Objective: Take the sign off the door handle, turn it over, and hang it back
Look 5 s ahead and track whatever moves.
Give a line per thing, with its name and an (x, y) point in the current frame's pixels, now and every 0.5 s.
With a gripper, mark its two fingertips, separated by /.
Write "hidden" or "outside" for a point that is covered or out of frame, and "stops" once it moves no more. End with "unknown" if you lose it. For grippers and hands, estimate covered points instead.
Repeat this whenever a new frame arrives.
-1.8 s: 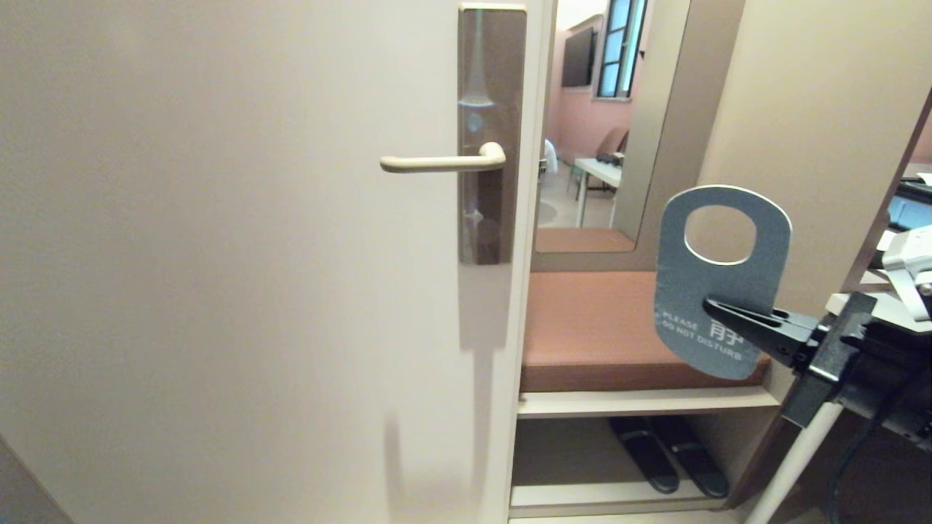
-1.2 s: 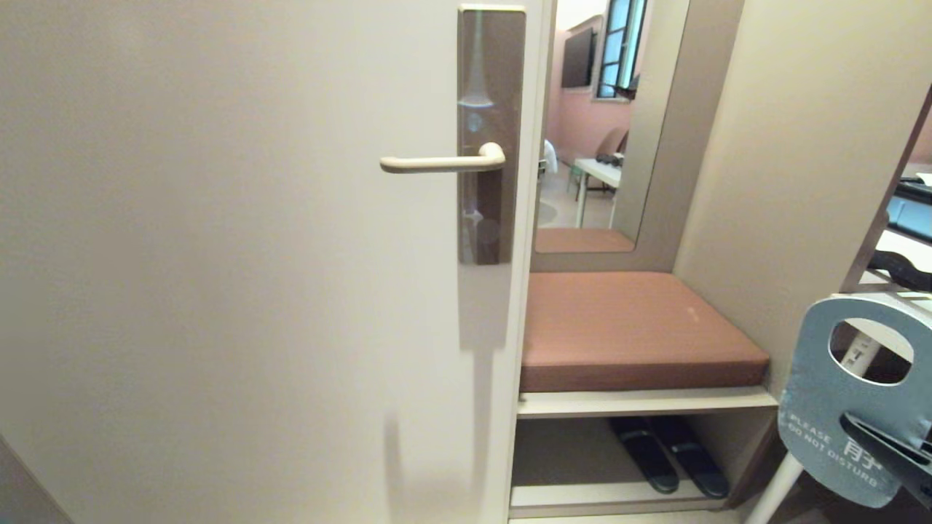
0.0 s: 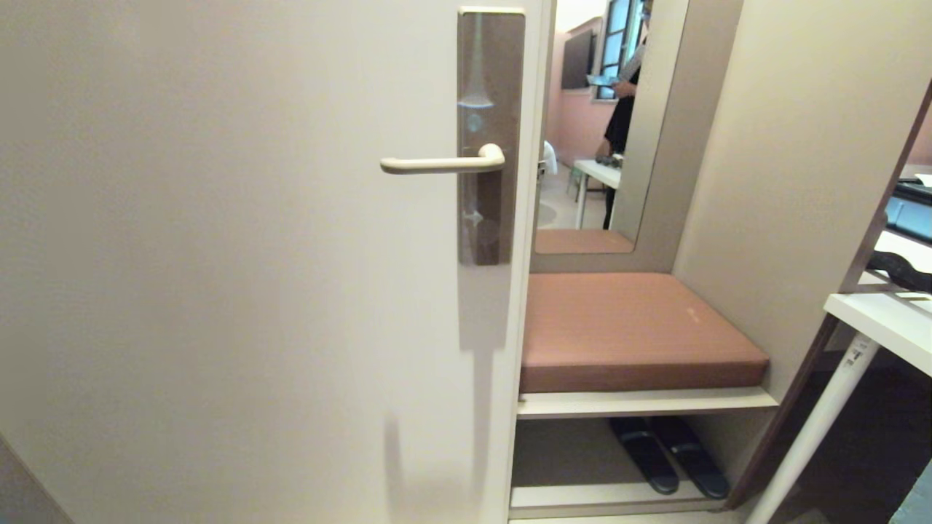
blue do-not-disturb sign: (919, 509) (925, 515) (925, 515) (924, 515) (920, 508) (920, 508) (920, 508) (923, 511) (925, 514) (928, 502) (927, 396)

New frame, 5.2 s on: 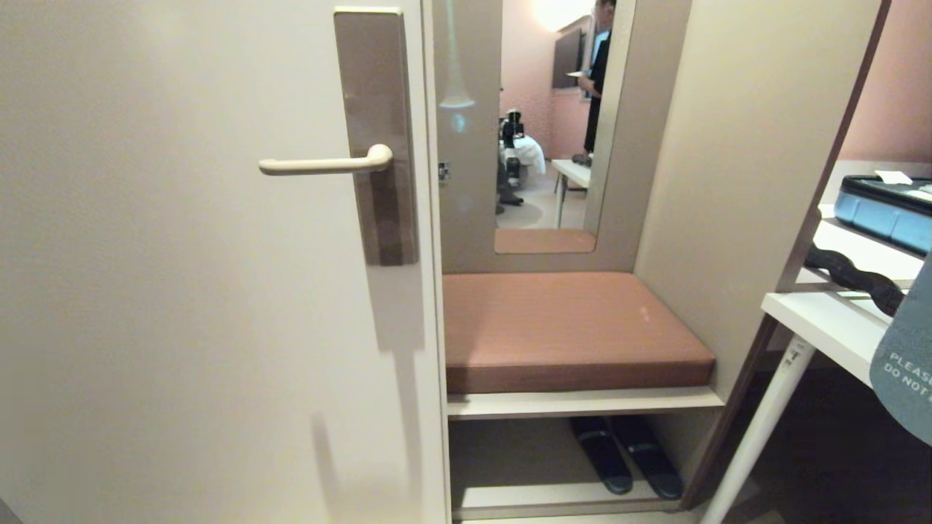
blue do-not-disturb sign: (926, 342) (882, 276) (821, 255) (759, 236) (712, 218) (687, 205) (658, 189) (617, 182) (600, 191) (570, 188) (548, 189)
robot's left gripper: outside outside outside outside outside (26, 473)/(27, 474) (110, 400)/(111, 402) (229, 331)/(230, 331) (312, 296)/(313, 296) (359, 293)/(360, 294) (386, 295)/(386, 296)
robot's right gripper: outside (871, 292)/(873, 291) (795, 247)/(796, 246) (744, 235)/(745, 234) (695, 236)/(696, 235) (674, 228)/(674, 227) (647, 211)/(647, 210) (601, 203)/(602, 202) (591, 221)/(591, 220) (569, 216)/(569, 215) (535, 219)/(535, 218)

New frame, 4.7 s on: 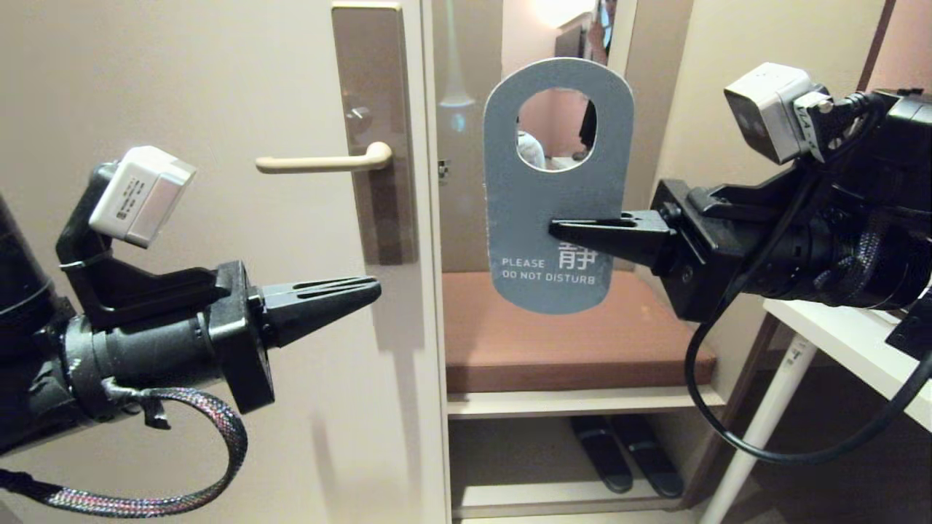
blue do-not-disturb sign: (558, 185) (543, 191) (533, 200) (522, 210) (508, 215) (491, 213) (466, 210) (444, 224) (440, 229) (440, 232) (438, 239)
robot's left gripper: (372, 286)/(373, 287) (389, 295)/(390, 296) (392, 295)/(395, 298) (390, 277)/(421, 309) (400, 275)/(444, 322) (417, 283)/(468, 344) (422, 263)/(475, 315) (449, 286)/(507, 355) (452, 308)/(510, 386) (459, 310)/(515, 388) (475, 330)/(485, 343)
robot's right gripper: (552, 217)/(552, 216) (534, 219)/(534, 218) (532, 235)/(532, 234) (523, 244)/(523, 243) (510, 251)/(510, 249) (499, 240)/(499, 239) (468, 256)/(467, 255) (447, 275)/(447, 273) stops

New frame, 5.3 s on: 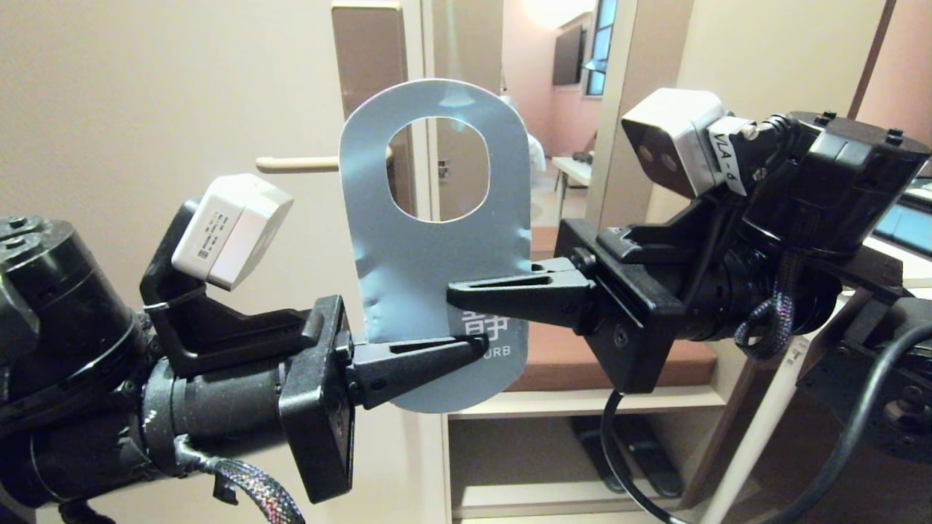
blue do-not-disturb sign: (437, 243) (436, 254) (424, 255) (398, 249) (371, 247) (332, 260) (285, 249) (258, 244) (245, 243) (221, 259) (198, 268)
robot's left gripper: (479, 335)/(480, 338) (478, 340)/(479, 342) (470, 347)/(472, 349) (445, 332)/(447, 334) (424, 329)/(425, 331) (394, 343)/(395, 345) (355, 330)/(356, 332) (327, 318)/(328, 319) (322, 319)/(323, 321) (307, 333)/(308, 335) (289, 341)/(289, 343)
robot's right gripper: (445, 281)/(445, 279) (445, 298)/(444, 267) (449, 324)/(447, 251) (488, 330)/(480, 249) (557, 319)/(543, 248) (594, 295)/(594, 279) (671, 277)/(671, 276) (717, 315)/(718, 315) (779, 334)/(781, 334) (854, 332)/(856, 332) (901, 430)/(902, 430)

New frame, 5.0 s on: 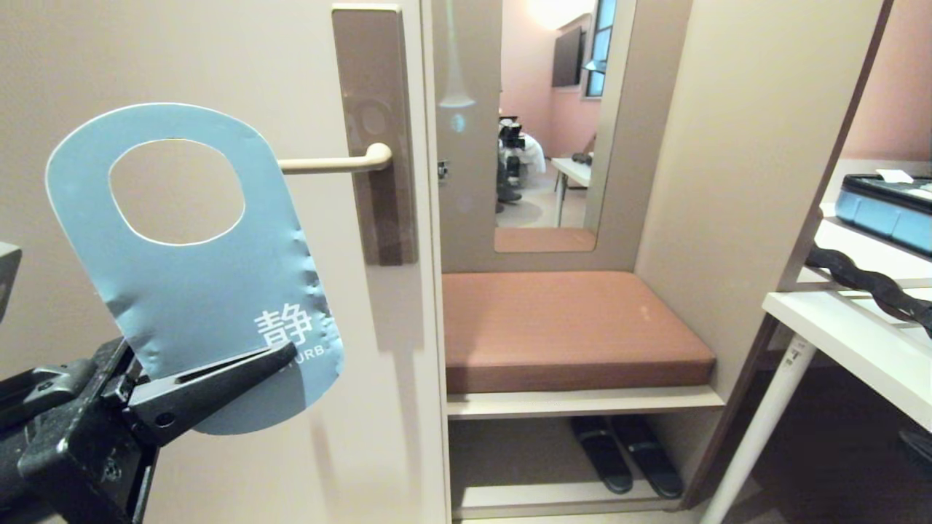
blue do-not-disturb sign: (198, 268) (191, 271) (183, 267) (174, 264) (155, 258) (134, 251) (132, 234) (160, 202) (186, 204) (210, 206) (225, 208)
robot's left gripper: (289, 341)/(289, 343) (277, 339)/(277, 341) (271, 335)/(271, 337) (261, 329)/(262, 330) (220, 296)/(221, 297) (192, 301)/(194, 302) (180, 284)/(183, 284) (203, 250)/(206, 250) (222, 251)/(224, 251) (236, 248)/(238, 248) (247, 246)/(249, 247)
robot's right gripper: (901, 430)/(902, 430) outside outside outside outside outside stops

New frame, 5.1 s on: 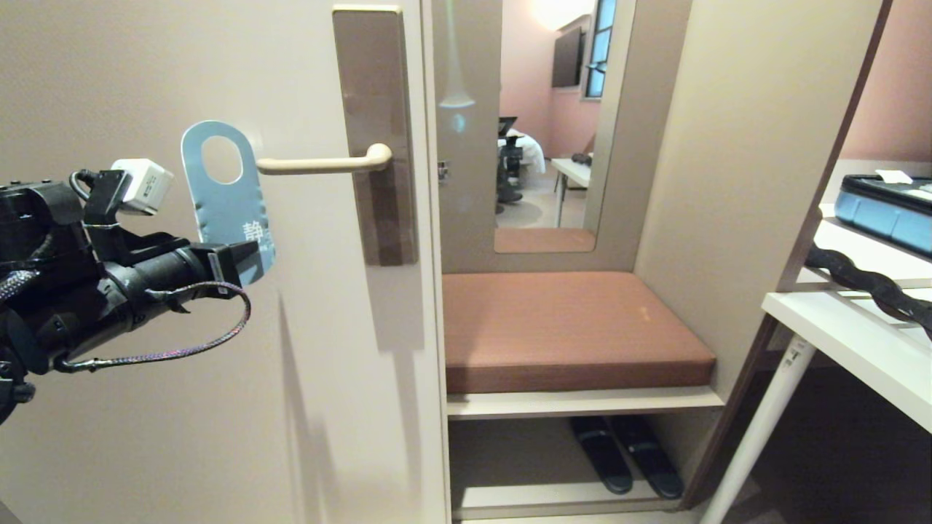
blue do-not-disturb sign: (229, 208) (243, 215) (265, 218) (277, 213) (287, 209) (302, 212) (320, 216) (339, 220) (345, 219) stops
robot's left gripper: (249, 245)/(251, 245) (259, 250)/(261, 250) (283, 255)/(285, 255) (288, 252)/(290, 253) (301, 246)/(303, 246) (316, 250)/(318, 251) (337, 255)/(339, 256) (351, 257)/(353, 257) stops

